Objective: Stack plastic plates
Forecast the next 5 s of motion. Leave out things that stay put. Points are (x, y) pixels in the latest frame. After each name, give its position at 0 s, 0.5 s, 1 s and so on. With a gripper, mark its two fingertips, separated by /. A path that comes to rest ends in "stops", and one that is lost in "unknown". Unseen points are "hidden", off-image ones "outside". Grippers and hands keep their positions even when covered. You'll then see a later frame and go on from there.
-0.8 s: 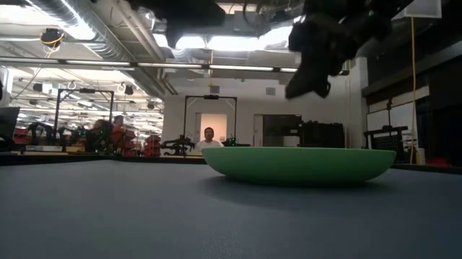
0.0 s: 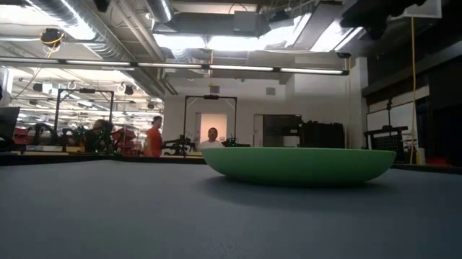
robot's left gripper: outside outside (103, 26)/(101, 21) (112, 42)/(110, 39) (116, 53)/(114, 49) (117, 55)/(114, 51) stops
robot's right gripper: (342, 24)/(340, 30) (380, 9)/(376, 16) (389, 27)/(385, 33) (385, 39)/(380, 46) (376, 52)/(370, 58) (374, 59)/(368, 66) (363, 80)/(359, 85) (360, 84)/(356, 88) stops

